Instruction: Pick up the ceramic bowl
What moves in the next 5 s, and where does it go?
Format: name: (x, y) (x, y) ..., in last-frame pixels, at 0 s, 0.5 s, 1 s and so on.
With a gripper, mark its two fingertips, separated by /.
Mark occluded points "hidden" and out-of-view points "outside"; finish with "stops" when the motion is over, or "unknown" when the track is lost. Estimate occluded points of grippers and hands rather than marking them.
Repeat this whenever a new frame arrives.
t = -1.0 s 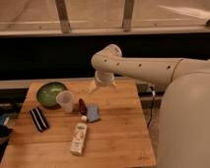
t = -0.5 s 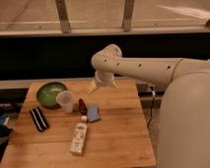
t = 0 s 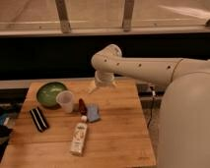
robot's right gripper: (91, 94)/(112, 88) (91, 94)/(112, 88) (91, 93)/(112, 88) (87, 87)/(108, 83) (76, 83)/(95, 76) (66, 80)/(84, 72) (67, 80)/(86, 73) (69, 83)/(87, 76) (58, 86)/(75, 80) (52, 90)/(68, 86) (50, 95)/(65, 90)

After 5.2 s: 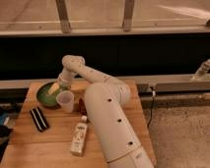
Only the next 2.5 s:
green ceramic bowl: (52, 95) (51, 97) (49, 98) (49, 96) (55, 81) (61, 68)
robot's right gripper: (50, 96)/(66, 92) (57, 96)/(64, 94) (59, 96)/(60, 95) (61, 89)/(62, 88) (66, 75)/(67, 75) (73, 62)/(74, 62)

